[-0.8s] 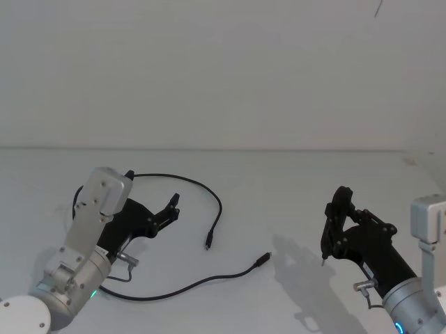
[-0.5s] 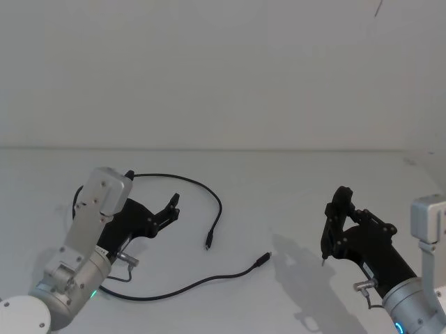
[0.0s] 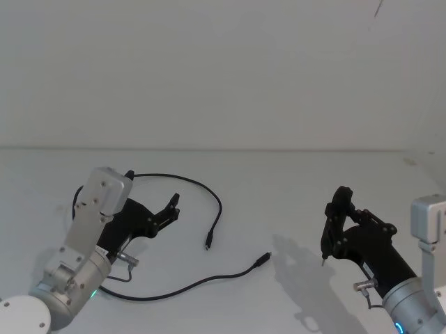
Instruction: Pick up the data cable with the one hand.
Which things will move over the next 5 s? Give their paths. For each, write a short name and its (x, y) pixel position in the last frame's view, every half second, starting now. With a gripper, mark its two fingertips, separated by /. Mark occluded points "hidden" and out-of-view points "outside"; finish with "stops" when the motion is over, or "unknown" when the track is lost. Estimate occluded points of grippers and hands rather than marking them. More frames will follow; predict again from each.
robot's left gripper: (134, 170)/(178, 194) (134, 170)/(178, 194) (146, 175)/(187, 202) (170, 190)/(205, 225) (193, 220)/(218, 262) (198, 240)/(218, 282) (200, 245)/(219, 286) (201, 249)/(220, 288) (208, 251)/(225, 286) (214, 260)/(223, 278) (216, 268)/(217, 270)

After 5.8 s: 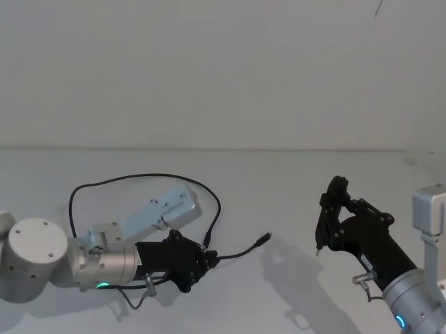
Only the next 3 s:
black data cable: (157, 230) (157, 225) (157, 223) stops
black test pen: (329, 212) (316, 194) (315, 166) (309, 160) (304, 155) (299, 158) (296, 160)
robot's left gripper: (219, 255)/(220, 258) (217, 241)/(218, 244) (216, 237)/(217, 240) stops
robot's right gripper: (325, 193)/(339, 189) (313, 174)/(327, 169) (311, 146)/(325, 140) (307, 137)/(321, 132) (302, 138)/(315, 133) (296, 141)/(309, 137) (294, 142)/(306, 138)

